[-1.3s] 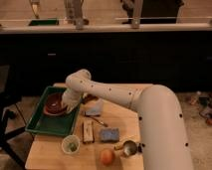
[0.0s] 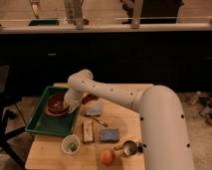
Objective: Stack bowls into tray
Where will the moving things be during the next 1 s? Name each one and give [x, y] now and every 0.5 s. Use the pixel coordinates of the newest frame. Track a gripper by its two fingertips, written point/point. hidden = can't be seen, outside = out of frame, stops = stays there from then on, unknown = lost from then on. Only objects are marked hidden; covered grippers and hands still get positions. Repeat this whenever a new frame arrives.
dark reddish-brown bowl: [57, 105] [57, 106] [61, 112]
robot's right gripper: [68, 112]/[63, 110] [73, 116]/[58, 106] [73, 117]/[55, 105]

